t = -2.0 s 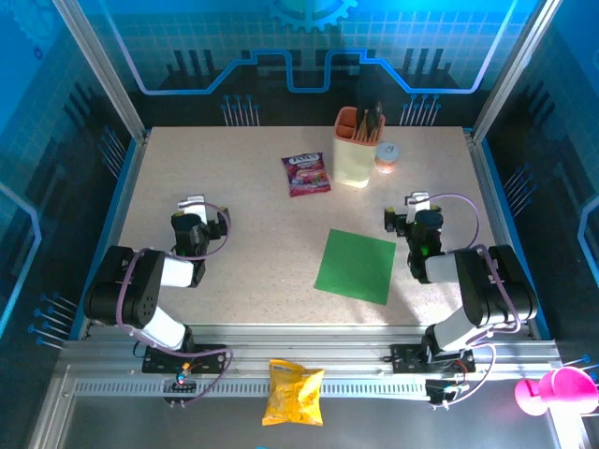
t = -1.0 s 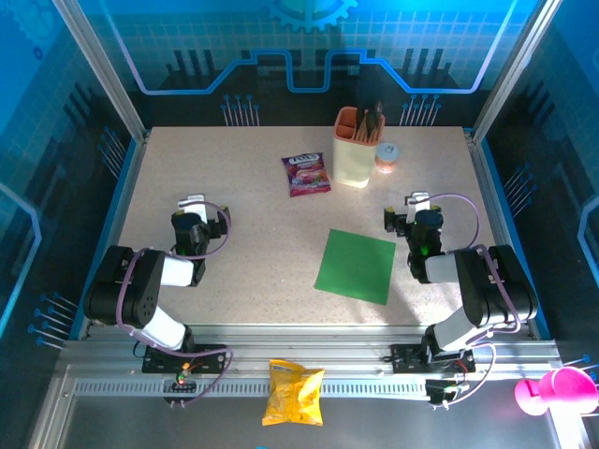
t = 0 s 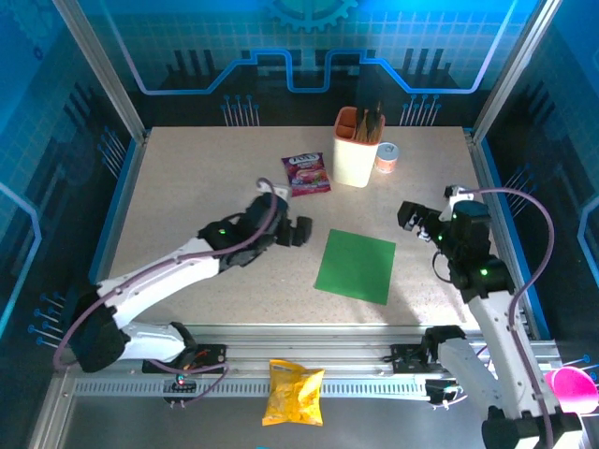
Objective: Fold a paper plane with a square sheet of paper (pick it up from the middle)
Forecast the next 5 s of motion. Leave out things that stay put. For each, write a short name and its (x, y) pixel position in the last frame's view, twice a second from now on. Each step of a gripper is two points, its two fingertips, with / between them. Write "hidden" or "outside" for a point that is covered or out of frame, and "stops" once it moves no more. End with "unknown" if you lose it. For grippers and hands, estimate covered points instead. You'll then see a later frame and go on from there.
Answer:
green square paper: (356, 266) (356, 266) (356, 266) (356, 266) (356, 266) (356, 266) (356, 266) (357, 267) (355, 266) (354, 266) (359, 250)
robot's left gripper: (269, 215)/(304, 222) (318, 248)/(351, 260) (338, 257)/(370, 267) (340, 260)/(372, 270) (336, 262)/(367, 272) (338, 263)/(363, 272) (337, 262)/(367, 271) (341, 261)/(372, 270) (341, 263)/(371, 272) (343, 264)/(362, 270) (351, 249)/(362, 252)
robot's right gripper: (407, 205)/(439, 215) (412, 223)/(444, 238) (422, 226)/(447, 248) (420, 230)/(444, 252) stops

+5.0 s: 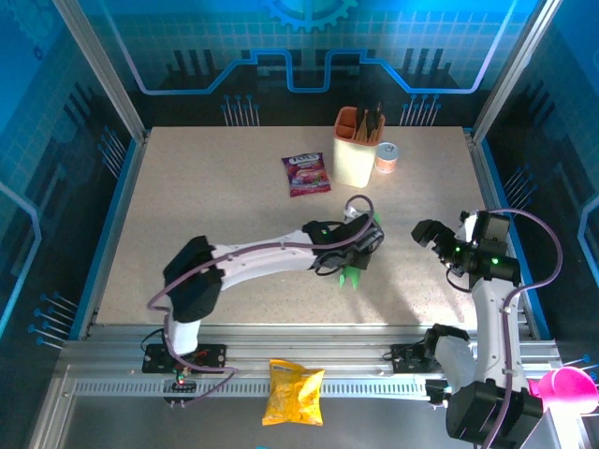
green square paper: (359, 250) (325, 262) (318, 261) (311, 260) (306, 260) stops
robot's left gripper: (351, 249)/(362, 252) (315, 263)/(326, 262) (301, 262)/(316, 260) (288, 259)/(307, 259) (282, 257)/(301, 259) (280, 256)/(300, 261) (279, 260)/(298, 265) stops
robot's right gripper: (417, 231)/(440, 252) (377, 239)/(401, 252) (346, 255)/(373, 262) (348, 251)/(375, 259) (341, 254)/(367, 261) (332, 254)/(352, 260) (330, 252)/(338, 255) (325, 252)/(329, 254) (328, 247)/(333, 249) (333, 242)/(337, 244) (320, 253)/(324, 254)

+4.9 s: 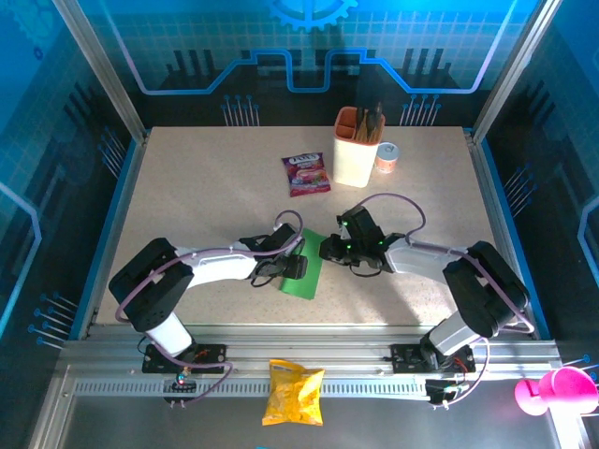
robot's left gripper: (280, 262)/(299, 266) (280, 262)/(299, 266) (280, 262)/(299, 265) (280, 262)/(299, 265) (279, 262)/(299, 264) (279, 262)/(299, 264) (276, 254)/(299, 254) (296, 248)/(304, 248) (299, 250)/(304, 250) (293, 255)/(299, 255) (292, 256)/(298, 256)
robot's right gripper: (321, 252)/(325, 254) (321, 250)/(325, 251) (328, 242)/(332, 244) (320, 253)/(324, 254) (316, 253)/(320, 254) (315, 258)/(318, 259) (316, 260)/(317, 260) (314, 259)/(315, 260) (313, 259)/(315, 260) (313, 260)/(314, 260) (313, 250)/(319, 252)

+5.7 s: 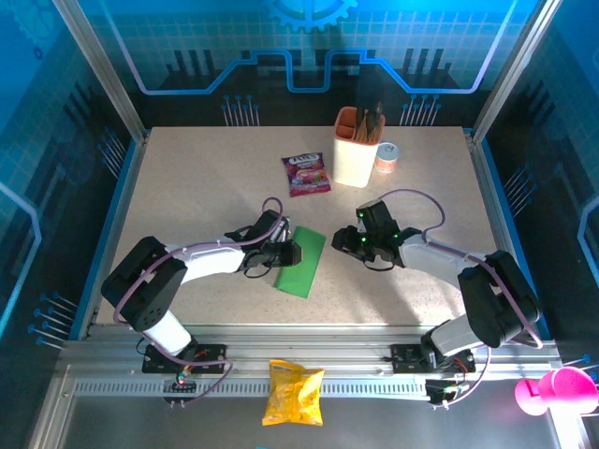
green square paper: (299, 262) (299, 263) (299, 263) (299, 264) (298, 263) (297, 264) (295, 264) (293, 264) (292, 261) (297, 244) (281, 230)
robot's left gripper: (292, 256)/(298, 256) (292, 258)/(297, 258) (292, 258)/(298, 257) (292, 260)/(298, 259) (292, 260)/(297, 259) (288, 263)/(293, 261) (285, 262)/(294, 257) (285, 259)/(293, 255) (273, 249)/(282, 245) (266, 241)/(281, 235) (230, 232)/(260, 220)
robot's right gripper: (335, 243)/(345, 248) (332, 248)/(341, 252) (320, 253)/(329, 256) (320, 253)/(328, 256) (319, 253)/(328, 256) (319, 253)/(328, 256) (309, 257)/(320, 261) (300, 255)/(310, 259) (299, 257)/(300, 257) (300, 231)/(300, 231) (276, 206)/(276, 206)

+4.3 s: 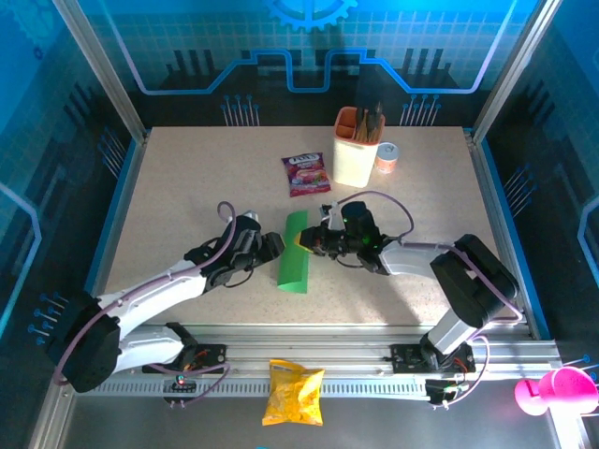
green square paper: (294, 253) (292, 232) (266, 232) (258, 244) (251, 257) (270, 254) (292, 250) stops
robot's left gripper: (267, 248)/(280, 243) (245, 235)/(271, 225) (219, 239)/(251, 229) (234, 247)/(267, 239) (236, 253)/(268, 248) (249, 253)/(281, 251) (284, 246)/(312, 261) (287, 246)/(316, 229) (286, 259)/(310, 239) (279, 260)/(308, 248) (274, 249)/(305, 256)
robot's right gripper: (296, 241)/(296, 241) (295, 219)/(295, 219) (283, 237)/(283, 237) (313, 240)/(324, 251) (328, 231)/(356, 235) (348, 232)/(376, 239) (351, 235)/(379, 244) (351, 238)/(379, 248) (353, 238)/(381, 247) (355, 235)/(384, 244) (350, 233)/(377, 243)

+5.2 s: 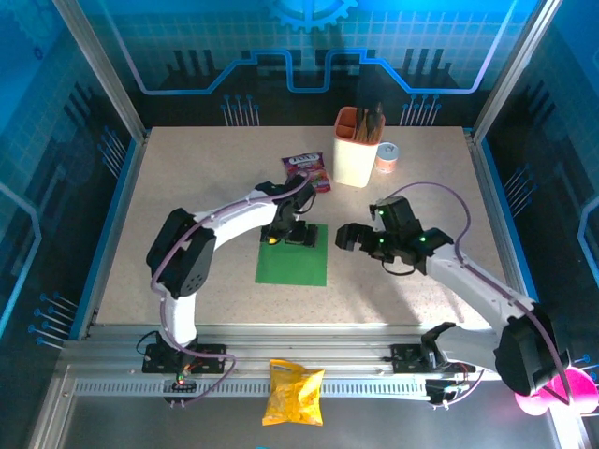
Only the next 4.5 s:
green square paper: (293, 254) (293, 254) (293, 254) (293, 254) (302, 249) (322, 237) (315, 250) (305, 250) (297, 251) (292, 251)
robot's left gripper: (276, 241)/(308, 245) (279, 251)/(310, 249) (277, 251)/(309, 252) (278, 253)/(308, 255) (282, 254)/(302, 256) (307, 236)/(322, 235) (301, 250)/(315, 247) (288, 250)/(305, 247) (278, 251)/(294, 248) (269, 250)/(285, 247)
robot's right gripper: (339, 239)/(367, 248) (334, 242)/(362, 250) (337, 243)/(364, 252) (342, 244)/(368, 254) (345, 243)/(370, 254) (345, 243)/(370, 254) (341, 241)/(364, 250) (333, 242)/(351, 250) (324, 242)/(340, 248) (317, 242)/(331, 247)

